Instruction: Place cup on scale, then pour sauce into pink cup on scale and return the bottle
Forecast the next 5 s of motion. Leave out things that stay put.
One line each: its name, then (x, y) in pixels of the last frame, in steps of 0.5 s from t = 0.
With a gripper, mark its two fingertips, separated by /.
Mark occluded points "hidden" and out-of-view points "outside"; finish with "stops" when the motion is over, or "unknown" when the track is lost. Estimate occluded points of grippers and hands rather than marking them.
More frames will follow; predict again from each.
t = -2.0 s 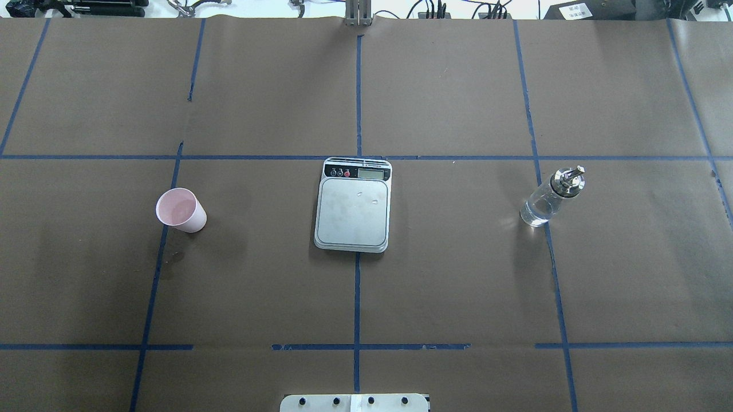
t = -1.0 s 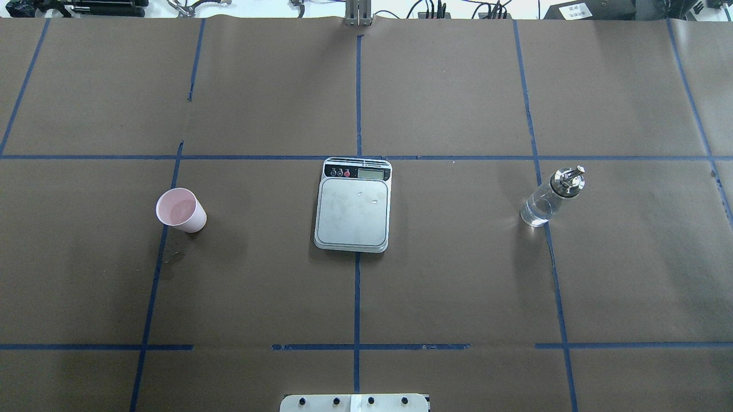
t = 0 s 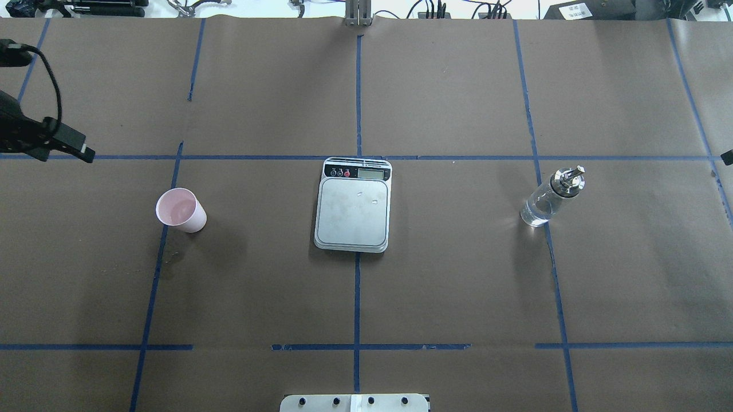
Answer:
pink cup: (181, 211) (181, 211) (181, 211) (181, 211) (182, 209) (185, 207) (212, 189) (286, 185) (334, 188) (350, 195) (352, 201)
robot's left gripper: (51, 157)/(93, 159) (120, 182)/(164, 183) (140, 192)/(181, 193) (148, 203)/(185, 205) (160, 209)/(178, 209) (168, 208)/(169, 208) (194, 193)/(195, 193) (268, 187)/(269, 187) (315, 188)/(316, 188) (332, 194)/(333, 194) (334, 201)/(335, 201)

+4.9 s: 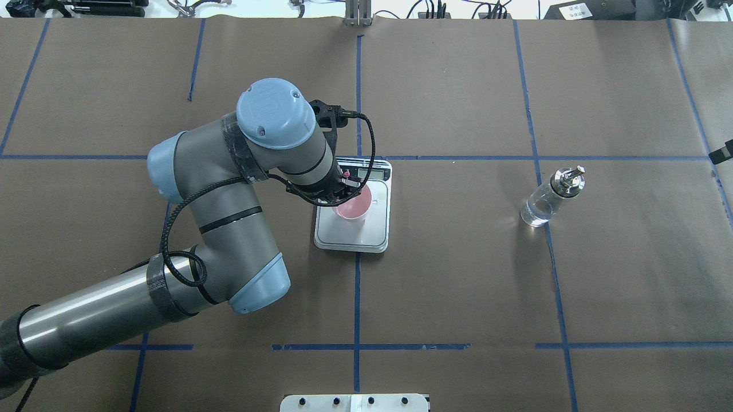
robot's left gripper: (334, 200)/(335, 200) (333, 199)/(335, 199) (332, 196)/(333, 196) (332, 196)/(334, 196) (334, 195)/(337, 195) (332, 194)/(343, 195) (302, 180)/(337, 182) (275, 173)/(311, 174) (272, 172)/(310, 173) (262, 173)/(299, 174) (259, 174)/(296, 176)
robot's right gripper: (712, 160)/outside (712, 160)/outside (713, 160)/outside (713, 161)/outside (713, 161)/outside (712, 162)/outside (700, 155)/(731, 150) (662, 158)/(689, 154) (628, 182)/(653, 175) (573, 221)/(602, 209) (533, 241)/(566, 230)

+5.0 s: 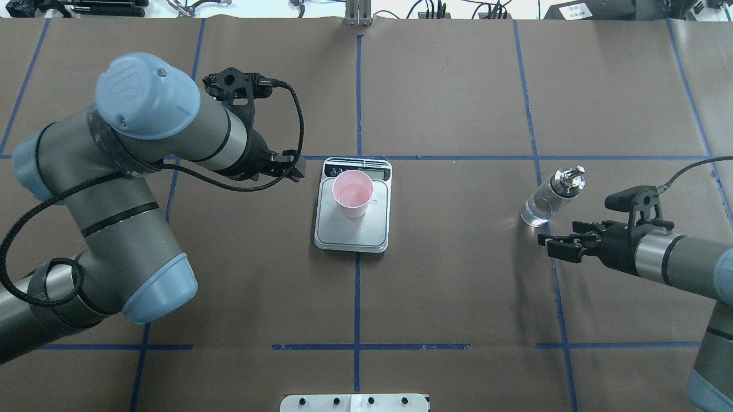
robot's left gripper: (259, 174)/(296, 176) (259, 174)/(296, 175) (243, 169)/(279, 172) (217, 162)/(253, 167) (200, 160)/(235, 166) (197, 160)/(232, 166) stops
robot's right gripper: (533, 241)/(566, 230) (523, 245)/(561, 236) (528, 236)/(568, 231) (536, 220)/(577, 218) (533, 216)/(575, 215) (527, 216)/(569, 215) (527, 217)/(569, 216) (523, 217)/(564, 216) (527, 214)/(568, 213) (525, 210)/(566, 209) (523, 207)/(564, 206)

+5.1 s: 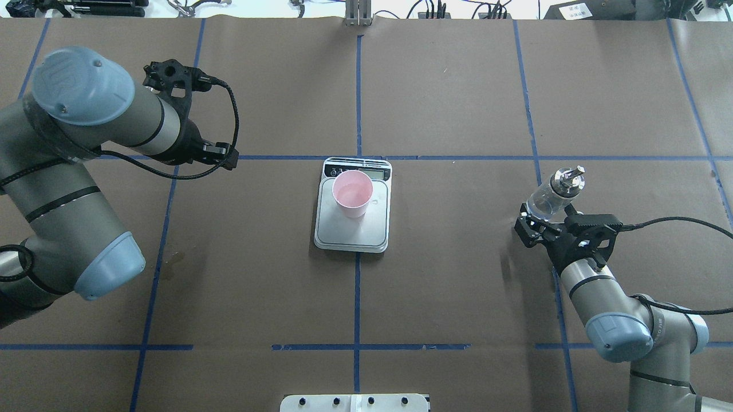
clear glass bottle with metal spout: (551, 198) (551, 198) (551, 198) (550, 195) (536, 187) (497, 179) (459, 172) (444, 171) (438, 171) (434, 173) (430, 174)
robot's left gripper: (194, 158)/(230, 164) (194, 158)/(230, 164) (194, 158)/(230, 164) (194, 158)/(230, 164) (194, 158)/(230, 164) (180, 157)/(217, 165) stops
robot's right gripper: (523, 206)/(564, 205) (516, 200)/(557, 199) (517, 198)/(557, 197) (524, 194)/(552, 192) (514, 182)/(544, 178) (475, 176)/(505, 171) (439, 173)/(469, 166) (428, 173)/(458, 166) (435, 172)/(464, 162) stops

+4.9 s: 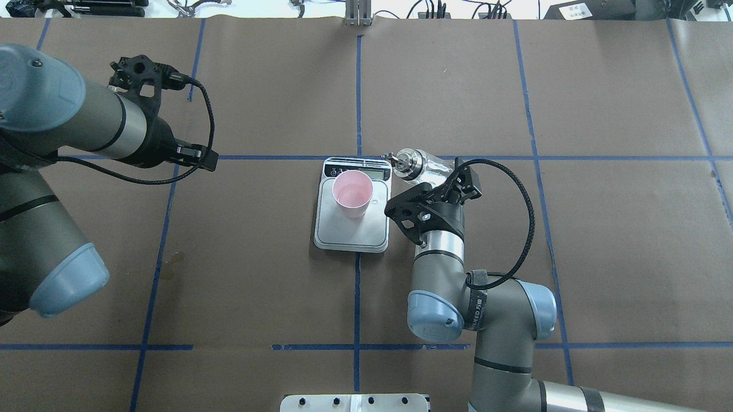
clear glass bottle with metal spout: (431, 174) (427, 174) (423, 174) (422, 174) (424, 172) (424, 170) (427, 163) (430, 157) (431, 154) (432, 151) (433, 148)
robot's right gripper: (433, 175)/(458, 161) (436, 175)/(458, 158) (434, 173)/(453, 155) (435, 173)/(453, 155) (437, 171)/(452, 151) (439, 168)/(451, 147) (443, 161)/(451, 140) (449, 150)/(453, 128) (453, 145)/(454, 123) (455, 139)/(453, 117) (457, 136)/(453, 114)

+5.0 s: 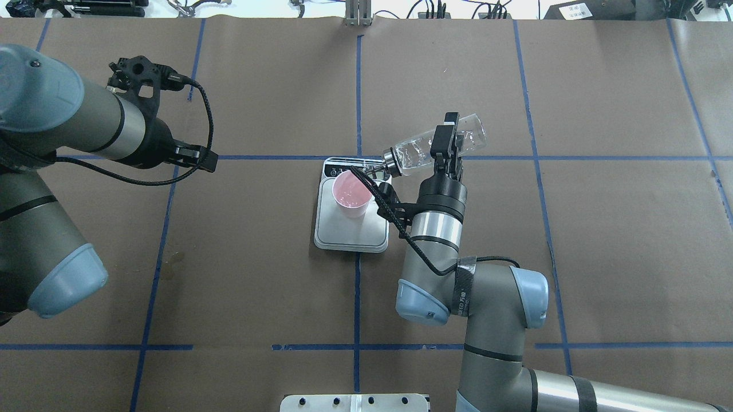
clear glass bottle with metal spout: (433, 148) (433, 145) (434, 144) (435, 140) (440, 139) (443, 139) (449, 146) (450, 150) (457, 159) (482, 167) (513, 174)
robot's right gripper: (457, 136)/(453, 114) (459, 132)/(452, 110) (459, 129)/(452, 108) (460, 125)/(451, 103) (465, 124)/(456, 102) (465, 125)/(460, 102) (465, 136)/(469, 112) (457, 149)/(474, 126) (453, 162)/(480, 144) (487, 175)/(518, 162) (500, 176)/(533, 172)

